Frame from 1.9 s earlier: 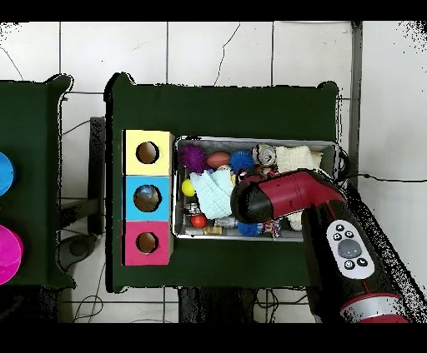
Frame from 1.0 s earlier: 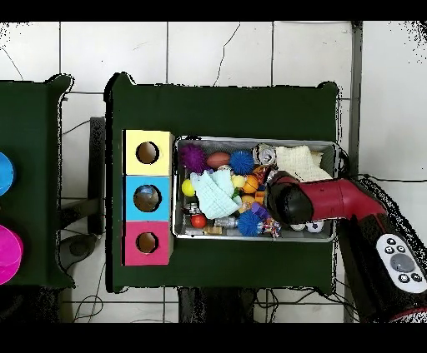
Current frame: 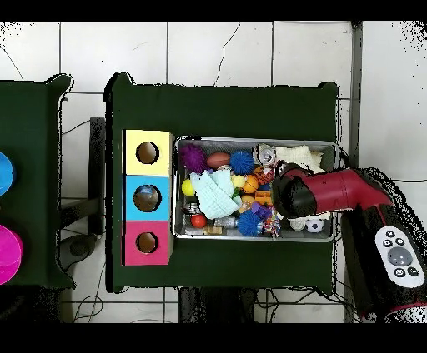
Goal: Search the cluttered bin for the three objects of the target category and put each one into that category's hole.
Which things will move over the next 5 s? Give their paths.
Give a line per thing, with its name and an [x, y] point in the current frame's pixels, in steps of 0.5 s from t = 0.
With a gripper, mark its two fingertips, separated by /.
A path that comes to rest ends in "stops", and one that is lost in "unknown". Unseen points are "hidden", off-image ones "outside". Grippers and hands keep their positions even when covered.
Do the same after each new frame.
cream cloth: [304, 181] [304, 182] [305, 187] [306, 186] [302, 178] [294, 168] [275, 183] [259, 192] [248, 192] [236, 190] [237, 190]
gripper: [288, 162]/[300, 165] [294, 162]/[306, 166] [297, 165]/[298, 165] [300, 164]/[300, 164] [303, 156]/[303, 156] [301, 152]/[301, 152] [282, 176]/[282, 176] [260, 192]/[260, 193] [245, 190]/[245, 190] [231, 186]/[231, 186] [230, 183]/[230, 183]

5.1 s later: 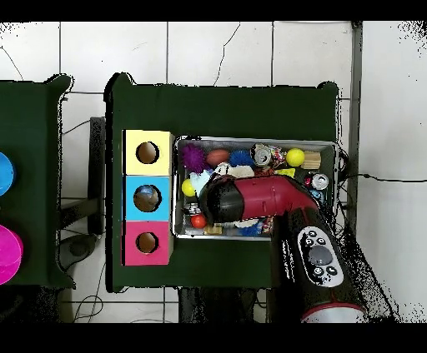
cream cloth: [238, 190] [255, 187] [276, 181] [298, 180] [317, 182] [322, 186] [322, 186] [322, 186] [322, 186] [321, 184] [320, 180]
gripper: [232, 182]/[232, 182] [257, 170]/[257, 170] [285, 162]/[285, 162] [308, 159]/[308, 159] [342, 168]/[342, 168] [346, 170]/[359, 176] [337, 165]/[349, 171] [324, 154]/[338, 159] [308, 145]/[322, 152] [283, 164]/[293, 173] [262, 176]/[270, 186]

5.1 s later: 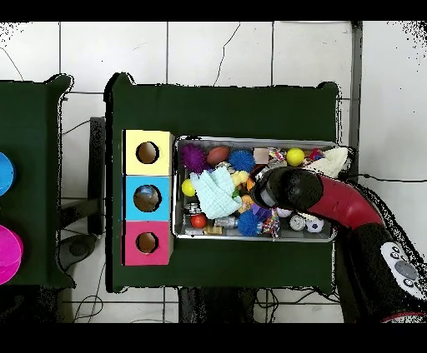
light blue cloth: [216, 192] [216, 192] [214, 193] [213, 195] [213, 198] [216, 197] [234, 190] [277, 176] [309, 161] [322, 154] [316, 150]
gripper: [256, 177]/[264, 187] [236, 178]/[245, 187] [220, 179]/[230, 188] [212, 198]/[220, 207] [210, 203]/[216, 209] [217, 207]/[217, 207] [240, 198]/[240, 198] [295, 170]/[295, 170] [324, 161]/[324, 161] [330, 162]/[335, 166] [319, 153]/[328, 162]

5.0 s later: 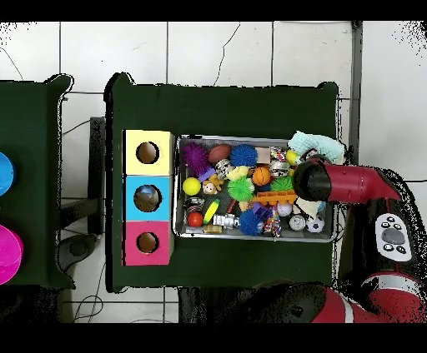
light blue cloth: [316, 150] [308, 151] [305, 151] stops
long orange toy brick: [276, 197] [276, 198] [276, 198] [276, 198] hidden hidden hidden [265, 207] [253, 206] [232, 206] [217, 211]
blue spiky ball: [252, 222] [252, 222] [252, 222] [252, 222] [252, 222] [252, 222] [252, 222] [246, 222] [231, 222] [218, 223] [215, 221]
multicoloured rope toy: [273, 226] [273, 226] [273, 226] [273, 226] [273, 226] [271, 229] [271, 229] [268, 228] [254, 228] [239, 227] [219, 230]
gripper: [319, 153]/[328, 162] [310, 155]/[319, 164] [292, 159]/[302, 167] [287, 176]/[297, 184] [287, 206]/[296, 215] [287, 219]/[296, 228] [286, 220]/[294, 229] [278, 220]/[284, 231] [254, 221]/[258, 232] [237, 220]/[240, 232] [217, 231]/[221, 244]

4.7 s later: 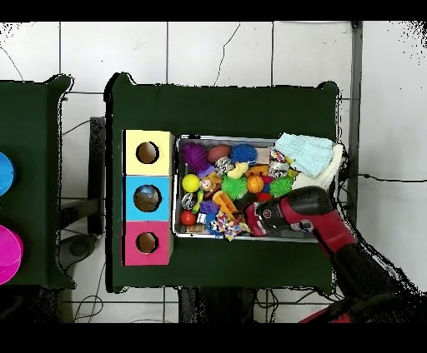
long orange toy brick: [226, 206] [210, 215] [203, 209] hidden hidden hidden [268, 189] [273, 192] stops
blue spiky ball: [216, 222] [214, 220] [214, 221] [217, 221] hidden hidden [236, 215] [238, 215] [237, 215] hidden [237, 215]
multicoloured rope toy: [232, 227] [210, 232] [207, 223] hidden hidden hidden hidden [277, 202] hidden hidden [274, 208]
gripper: [229, 223]/[233, 235] [214, 231]/[219, 242] [214, 211]/[221, 221] [227, 208]/[236, 217] [243, 192]/[253, 196] [256, 188]/[267, 193] [282, 195]/[290, 204] [291, 195]/[299, 206] [275, 190]/[284, 201] [253, 199]/[261, 209] [245, 216]/[253, 225]

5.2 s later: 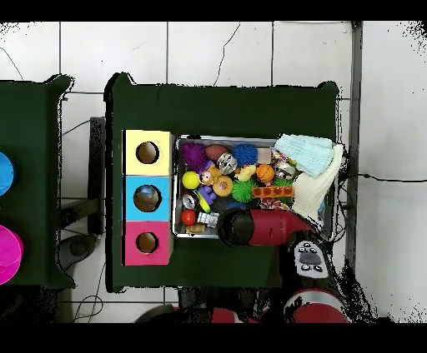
long orange toy brick: [273, 192] [273, 192] [273, 192] [274, 191] [274, 188] [274, 187] [274, 186] [276, 183] [280, 180] [277, 182] [276, 184]
blue spiky ball: [237, 215] [237, 215] [241, 215] [247, 214] [259, 212] [263, 212] hidden hidden hidden hidden [270, 212]
multicoloured rope toy: [274, 208] [274, 208] [275, 208] [277, 208] hidden hidden hidden [283, 197] [286, 190] [287, 181] [285, 185]
gripper: [245, 220]/[253, 229] [248, 218]/[256, 227] [253, 216]/[261, 226] [261, 215]/[268, 225] [273, 213]/[277, 221] [278, 214]/[278, 214] [279, 211]/[279, 211] [275, 198]/[275, 198] [296, 198]/[296, 198] [301, 197]/[301, 197] [293, 211]/[293, 211]

